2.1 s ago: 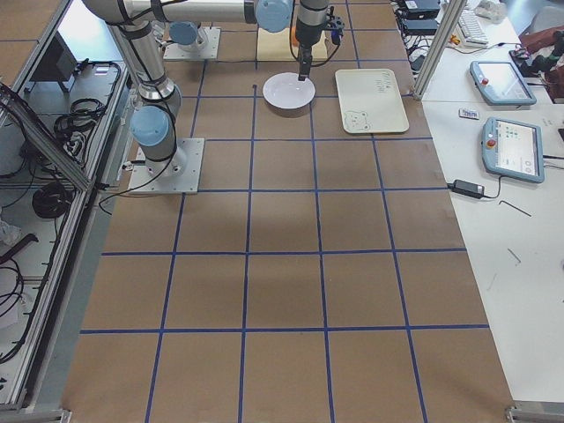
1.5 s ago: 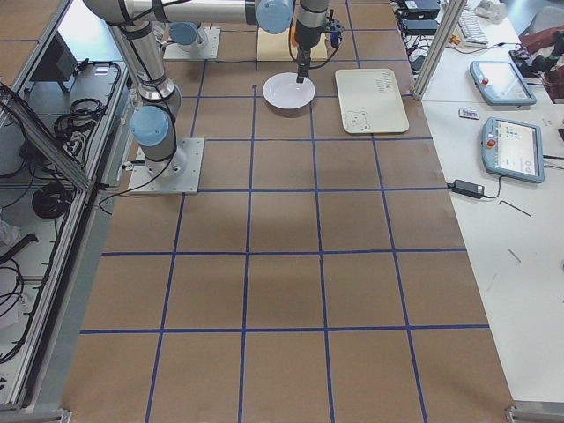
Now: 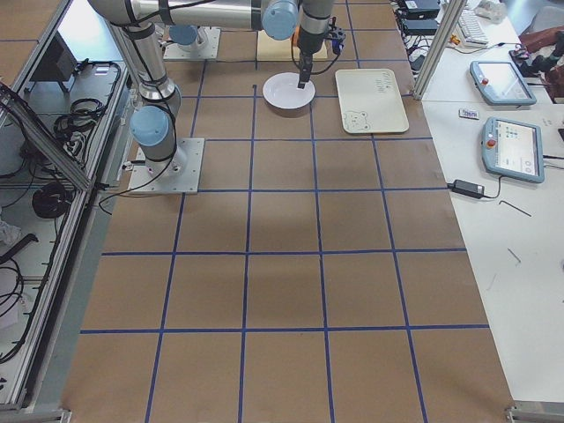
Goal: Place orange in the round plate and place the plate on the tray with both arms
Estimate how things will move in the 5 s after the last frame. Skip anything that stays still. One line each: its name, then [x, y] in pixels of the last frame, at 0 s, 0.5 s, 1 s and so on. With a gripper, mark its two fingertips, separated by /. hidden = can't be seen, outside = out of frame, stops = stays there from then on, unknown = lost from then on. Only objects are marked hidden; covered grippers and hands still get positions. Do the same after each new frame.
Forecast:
orange: [297, 37] [297, 37] [297, 37] [297, 37] [297, 37] [297, 37] [297, 37] hidden hidden [298, 62] [295, 70]
robot's left gripper: outside outside outside outside outside [303, 4]/[304, 16] [300, 20]/[300, 31] [298, 27]/[297, 37] [301, 28]/[301, 37] [300, 43]/[301, 52] [290, 69]/[294, 79]

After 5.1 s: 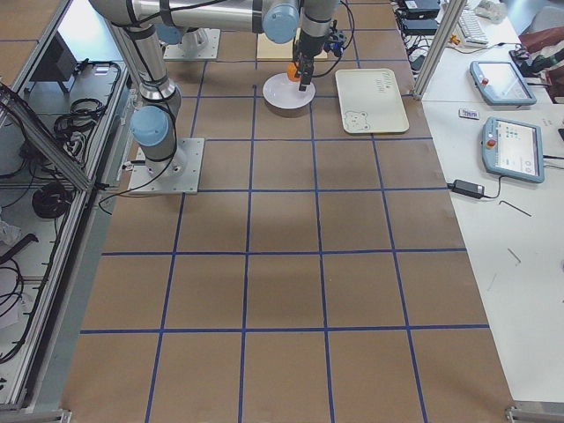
orange: [294, 71] [291, 80] [287, 87] hidden hidden hidden hidden hidden hidden [304, 69] [330, 69]
white round plate: [289, 91] [289, 91] [289, 91] [289, 91] [289, 91] [289, 91] [289, 91] [289, 91] [290, 90] [303, 77] [328, 76]
robot's left gripper: [289, 71]/[293, 81] [286, 75]/[291, 87] [306, 49]/[314, 61] [320, 8]/[324, 19] outside/[316, 4] outside outside stops
robot's right gripper: [302, 72]/[302, 90] [302, 73]/[302, 91] [304, 80]/[304, 99] [306, 92]/[306, 113] [304, 99]/[304, 120] [298, 93]/[298, 114] [296, 92]/[297, 112] [296, 100]/[296, 107] [296, 101]/[297, 103] [307, 93]/[307, 95] [331, 91]/[332, 93]

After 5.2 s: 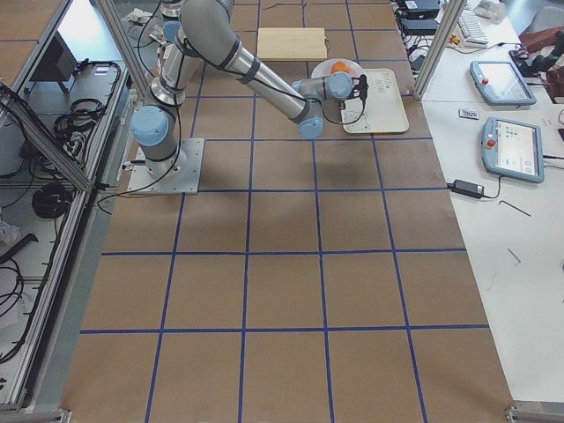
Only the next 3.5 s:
orange: [340, 70] [351, 75] [362, 80] hidden hidden hidden hidden [367, 84]
white round plate: [338, 76] [350, 82] [362, 87] [368, 90] stops
robot's right gripper: [347, 94]/[347, 95] [371, 100]/[371, 102] [372, 103]/[372, 105] [373, 97]/[372, 114] [373, 94]/[372, 116] [354, 83]/[352, 104] [322, 69]/[319, 88] [307, 67]/[301, 85]

